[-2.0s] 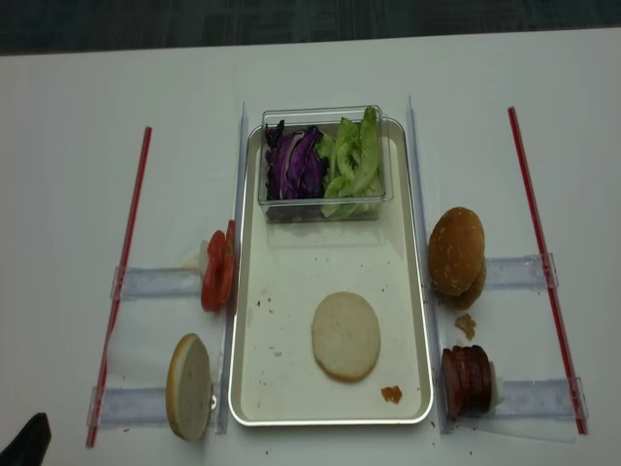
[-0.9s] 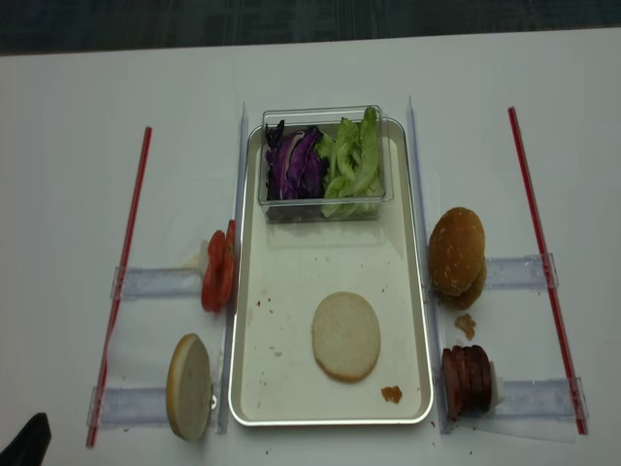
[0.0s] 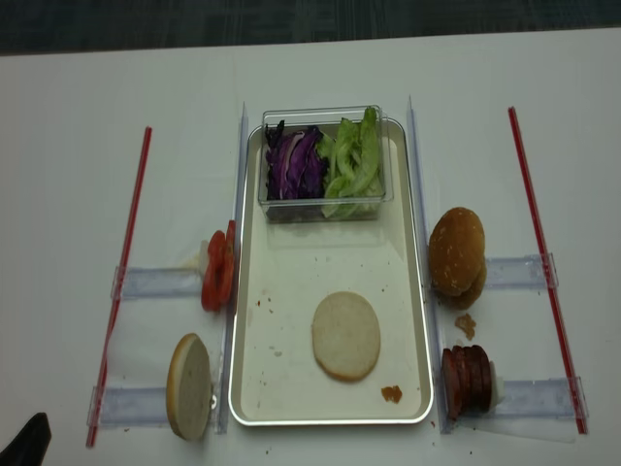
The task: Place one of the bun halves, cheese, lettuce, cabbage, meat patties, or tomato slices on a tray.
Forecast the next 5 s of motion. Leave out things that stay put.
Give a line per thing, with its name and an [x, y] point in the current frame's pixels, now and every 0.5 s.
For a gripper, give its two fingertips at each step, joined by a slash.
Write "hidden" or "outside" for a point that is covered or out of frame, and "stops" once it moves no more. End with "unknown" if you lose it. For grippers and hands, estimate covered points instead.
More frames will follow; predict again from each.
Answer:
black robot gripper: [43, 415]/[0, 415] [43, 415]/[0, 415] [43, 414]/[0, 414] [63, 407]/[6, 407] [77, 403]/[18, 404] [84, 401]/[29, 402] [86, 398]/[36, 398] [90, 379]/[42, 380] [96, 350]/[50, 352] [105, 312]/[59, 314] [116, 263]/[72, 266]

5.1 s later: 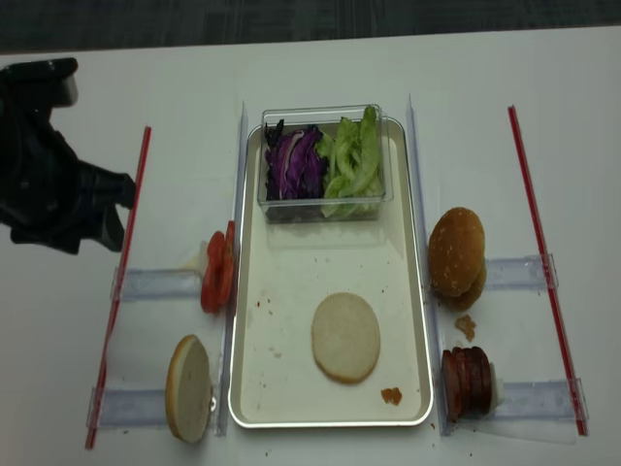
black robot gripper: [118, 250]/[76, 253] [128, 227]/[86, 230] [145, 218]/[104, 222] [171, 222]/[130, 225] [197, 226]/[155, 229] [227, 228]/[186, 230] [259, 229]/[219, 230] [258, 241]/[221, 240] [256, 253]/[222, 251] [250, 261]/[218, 258] [243, 264]/[217, 261]

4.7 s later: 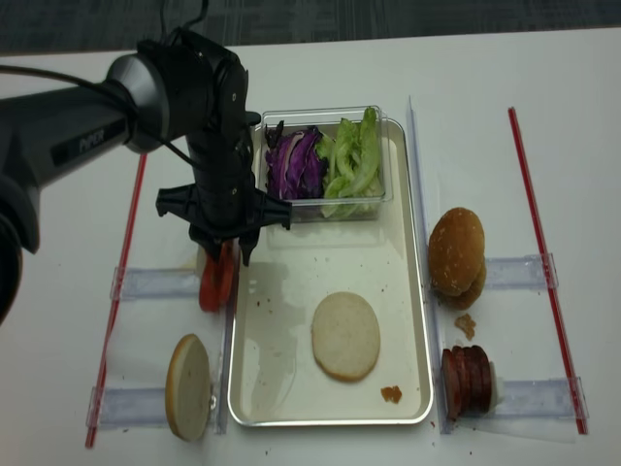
red tomato slice: [227, 263] [226, 263] [226, 264] [225, 262] [225, 256] [225, 251] [227, 245] [231, 245] [241, 243] [228, 262] [261, 269]
black robot gripper: [246, 265]/[216, 261] [240, 263]/[218, 260] [234, 261]/[220, 260] [229, 258]/[221, 257] [228, 253]/[220, 252] [227, 247]/[219, 246] [228, 241]/[221, 240] [233, 241]/[226, 240] [243, 241]/[235, 240] [229, 260]/[220, 260] [262, 269]/[254, 271]

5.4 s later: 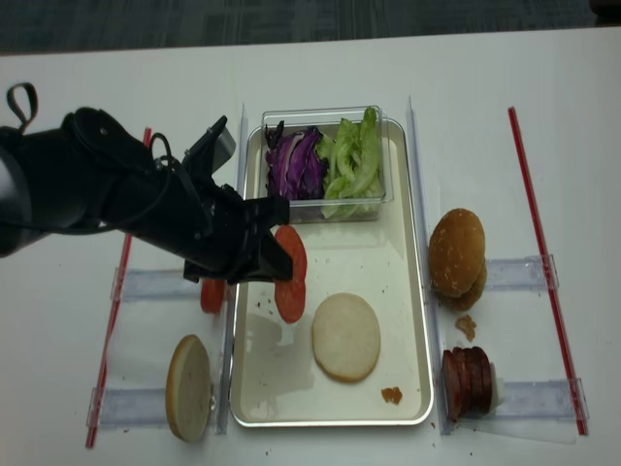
red tomato slice: [289, 274] [322, 292] [341, 305] [360, 317] [362, 322] [360, 325] stops
black robot gripper: [291, 276]/[283, 279] [325, 293]/[316, 295] [344, 306]/[335, 309] [363, 317]/[354, 319] [365, 321]/[356, 323] [364, 324]/[354, 326] [361, 326]/[352, 329] [361, 326]/[352, 329] [361, 326]/[351, 330] [363, 326]/[347, 332] [364, 328]/[340, 336]

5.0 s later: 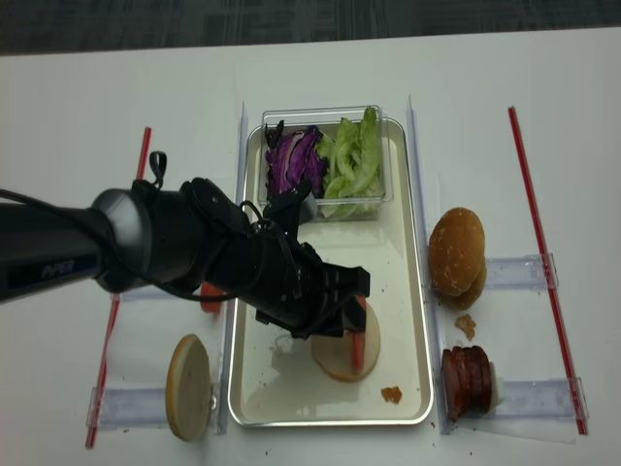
red tomato slice: [358, 329] [355, 323] [341, 329] [333, 332] stops
black robot gripper: [365, 328]/[342, 336] [354, 326]/[327, 335] [345, 330]/[317, 334] [336, 320]/[306, 320] [325, 294]/[295, 288] [289, 288]/[258, 276] [258, 265]/[227, 257] [224, 245]/[192, 240] [178, 232]/[143, 229] [139, 222]/[99, 221] [137, 230]/[88, 228]

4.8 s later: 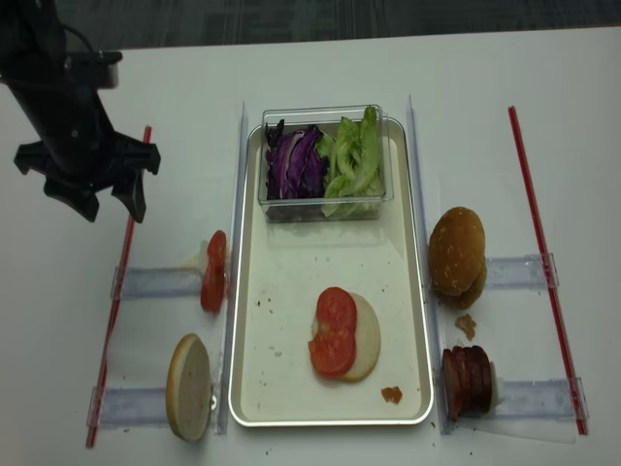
black robot gripper: [140, 221]/[92, 220] [133, 242]/[83, 240] [121, 318]/[67, 317] [111, 385]/[57, 383] [105, 428]/[50, 427] [98, 441]/[42, 441] [98, 421]/[39, 418] [95, 408]/[32, 399] [77, 411]/[8, 399] [59, 421]/[0, 407] [58, 421]/[0, 408]

